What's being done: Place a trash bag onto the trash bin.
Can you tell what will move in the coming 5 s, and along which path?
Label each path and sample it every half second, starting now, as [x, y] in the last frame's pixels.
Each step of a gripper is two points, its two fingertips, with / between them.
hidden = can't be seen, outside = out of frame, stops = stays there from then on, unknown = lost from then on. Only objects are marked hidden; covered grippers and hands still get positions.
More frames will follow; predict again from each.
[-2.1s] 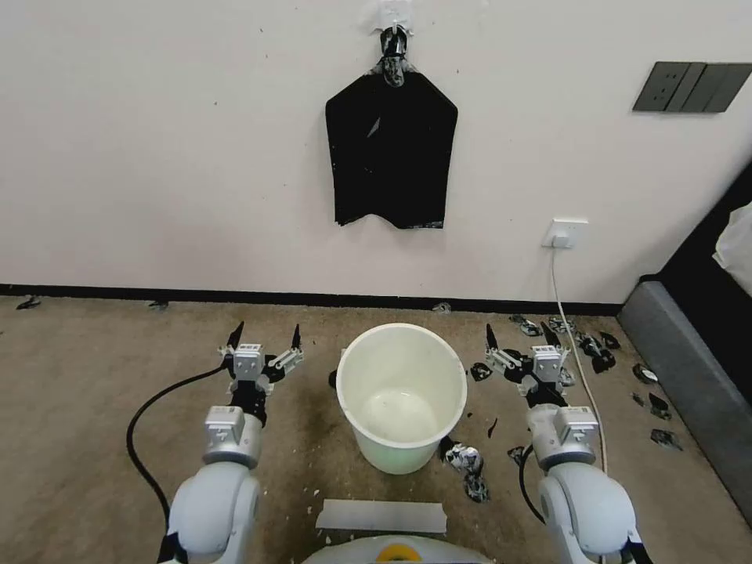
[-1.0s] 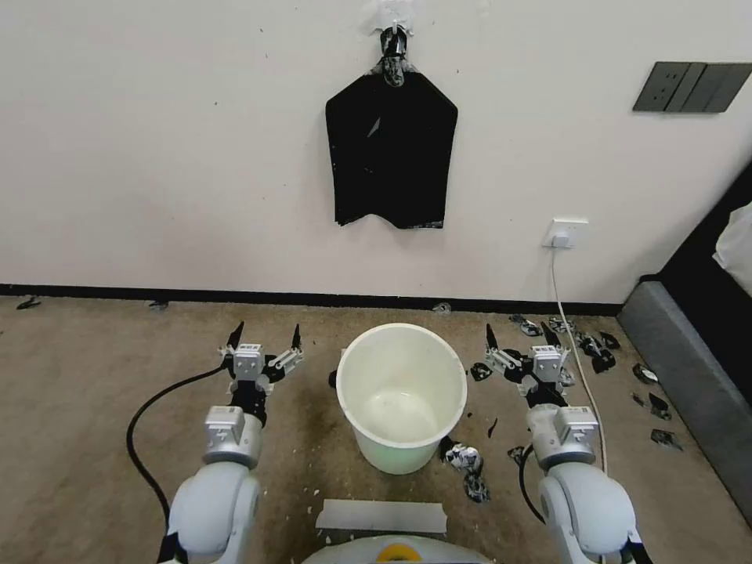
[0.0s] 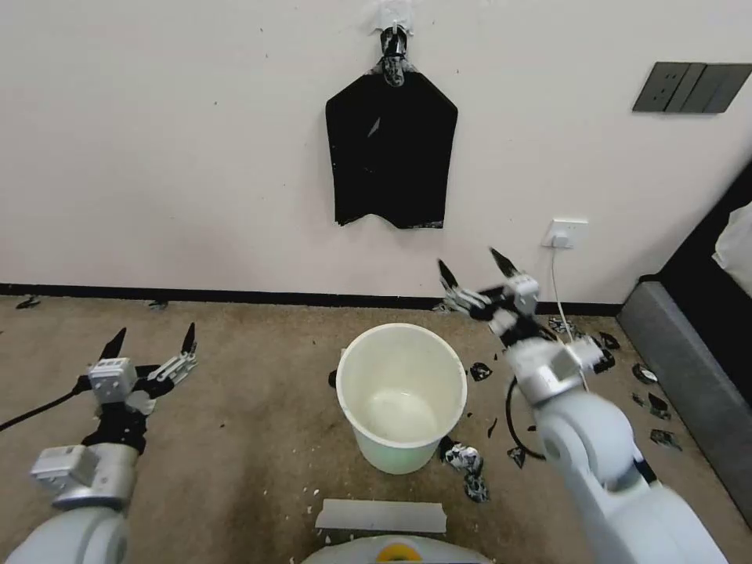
robot's left gripper: [128, 332]/[194, 327] [147, 320]/[213, 316] [148, 327]/[213, 321] [148, 332]/[212, 326] [149, 334]/[213, 327] [150, 336]/[213, 328] [156, 336]/[218, 330] stops
robot's right gripper: [489, 249]/[438, 261] [430, 127]/[378, 131] [421, 77]/[368, 76] [410, 65]/[370, 66] [406, 69]/[380, 69] [402, 69]/[384, 69] [397, 73]/[384, 73] [394, 75]/[394, 75] [394, 87]/[394, 87] [391, 104]/[391, 104] [390, 124]/[390, 124]

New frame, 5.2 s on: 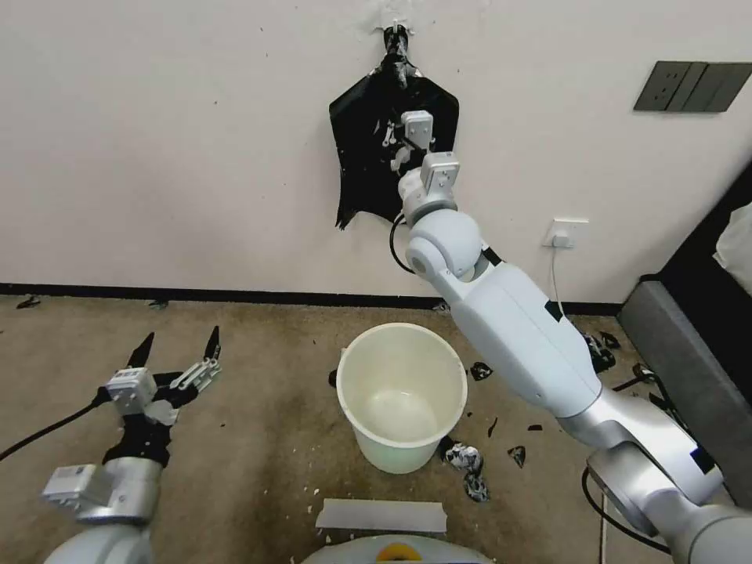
robot's left gripper: [155, 339]/[218, 331] [157, 339]/[219, 332] [157, 340]/[219, 332] [157, 342]/[219, 334] [157, 341]/[219, 333] [157, 339]/[219, 332] [151, 313]/[214, 309] [170, 229]/[232, 241] [221, 179]/[270, 204] [308, 137]/[351, 160] [342, 135]/[383, 160]
robot's right gripper: [392, 110]/[392, 110] [414, 70]/[382, 71] [413, 70]/[390, 72] [401, 76]/[401, 76] [401, 99]/[400, 100] [396, 157]/[395, 157] [394, 194]/[394, 194] [387, 227]/[386, 227] [379, 221]/[379, 221] [373, 212]/[373, 212] [372, 209]/[372, 209]

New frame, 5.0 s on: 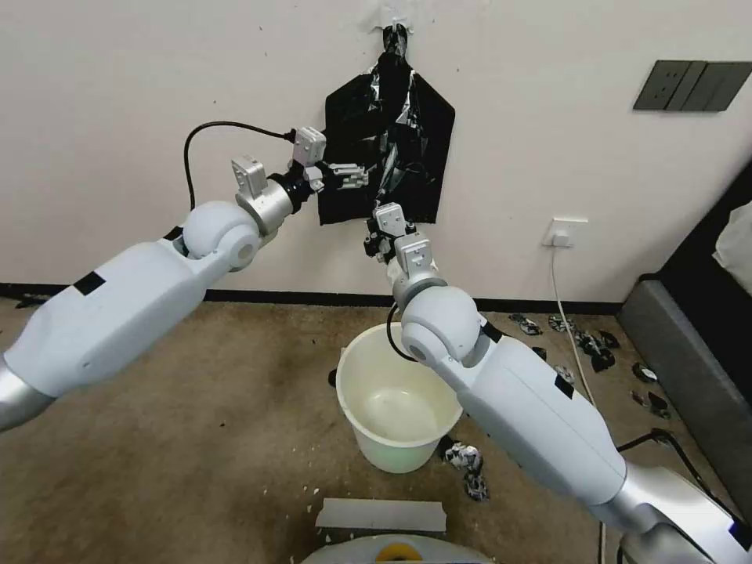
black trash bag: [387, 147] [388, 146] [390, 145] [391, 144] [390, 146] [389, 146] [388, 145] [386, 145] [384, 146] [380, 150] [378, 160]
robot's left gripper: [342, 135]/[383, 160] [343, 131]/[380, 155] [354, 120]/[391, 148] [365, 139]/[382, 153] [366, 142]/[366, 143] [364, 144]/[364, 144] [359, 140]/[359, 140] [360, 142]/[360, 142] [352, 143]/[352, 143] [351, 143]/[351, 143] [342, 166]/[342, 166]
robot's right gripper: [372, 209]/[372, 209] [371, 207]/[371, 207] [372, 206]/[372, 206] [373, 205]/[372, 205] [369, 205]/[367, 206] [398, 162]/[365, 171] [409, 132]/[358, 158] [423, 141]/[379, 166] [412, 139]/[392, 150] [405, 145]/[405, 145] [398, 167]/[397, 167]

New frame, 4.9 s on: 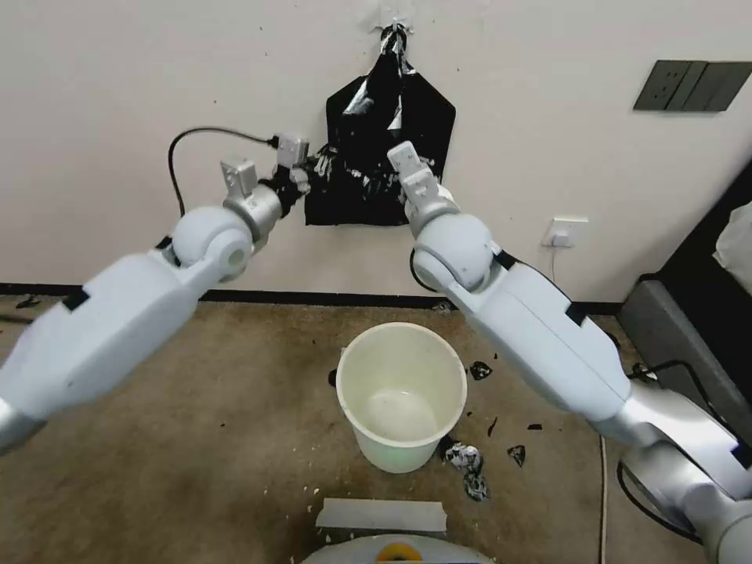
black trash bag: [377, 154] [382, 184] [387, 216] [398, 258] [408, 300] [411, 326] [409, 345] [406, 364] [403, 384] [400, 402] [399, 416]
robot's left gripper: [343, 149]/[343, 149] [331, 183]/[332, 183] [352, 206]/[352, 206] [365, 248]/[365, 248] [379, 295]/[379, 295] [383, 311]/[383, 311] [383, 335]/[383, 335] [360, 359]/[360, 359] [348, 393]/[348, 393] [342, 411]/[343, 411] [338, 426]/[338, 426]
robot's right gripper: [399, 154]/[399, 154] [405, 184]/[405, 184] [450, 236]/[449, 236] [459, 268]/[458, 268] [463, 308]/[463, 308] [456, 338]/[456, 338] [456, 356]/[456, 356] [460, 385]/[460, 385] [460, 410]/[460, 410] [464, 420]/[463, 420] [465, 430]/[464, 430]

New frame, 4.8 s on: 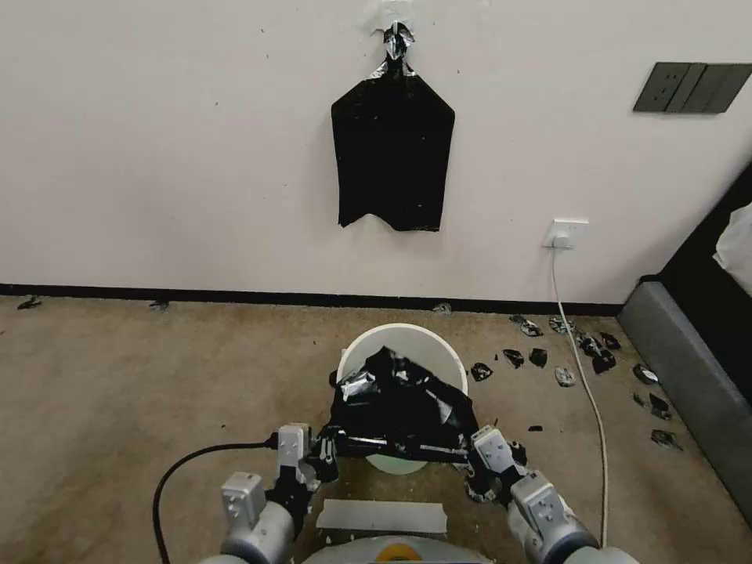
black trash bag: [399, 411] [397, 423] [396, 426] [398, 428] [401, 429] stops
robot's left gripper: [339, 423]/[339, 423] [335, 427]/[336, 427] [333, 429]/[333, 429] [324, 427]/[335, 428] [304, 425]/[344, 436] [292, 423]/[340, 445] [292, 423]/[334, 457] [248, 350]/[297, 371] [190, 351]/[254, 354] [198, 373]/[259, 374] [203, 383]/[264, 385]
robot's right gripper: [465, 427]/[465, 427] [464, 431]/[463, 431] [468, 431]/[468, 431] [474, 428]/[462, 435] [491, 420]/[453, 447] [488, 419]/[440, 457] [472, 414]/[422, 454] [463, 326]/[412, 363] [413, 277]/[388, 317] [402, 304]/[391, 344] [404, 324]/[399, 349]

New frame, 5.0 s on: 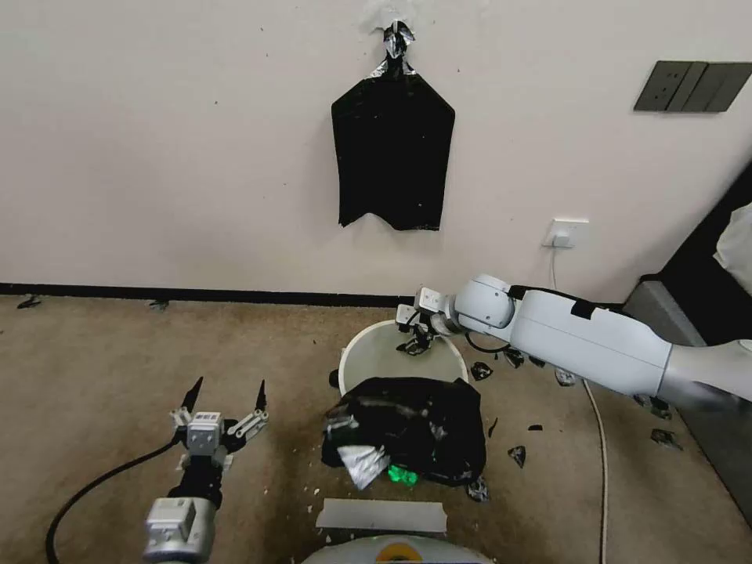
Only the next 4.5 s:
black trash bag: [405, 429] [388, 431] [362, 418] [330, 389] [332, 392] [329, 402] [332, 398] [336, 394] stops
pale green trash bin: [403, 394] [397, 384] [390, 371] [385, 360] [392, 374] [393, 389] stops
robot's left gripper: [203, 383]/[264, 385] [204, 384]/[264, 387] [208, 385]/[267, 388] [208, 386]/[267, 390] [194, 376]/[254, 378] [194, 376]/[255, 378] [201, 378]/[260, 380] [203, 377]/[262, 379] [187, 376]/[248, 374] [180, 378]/[241, 374]
robot's right gripper: [404, 324]/[399, 349] [403, 332]/[401, 340] [425, 324]/[424, 324] [435, 341]/[434, 341] [449, 370]/[448, 369] [450, 394]/[449, 393] [457, 397]/[443, 390] [488, 353]/[447, 341] [361, 332]/[309, 357] [333, 353]/[285, 388]

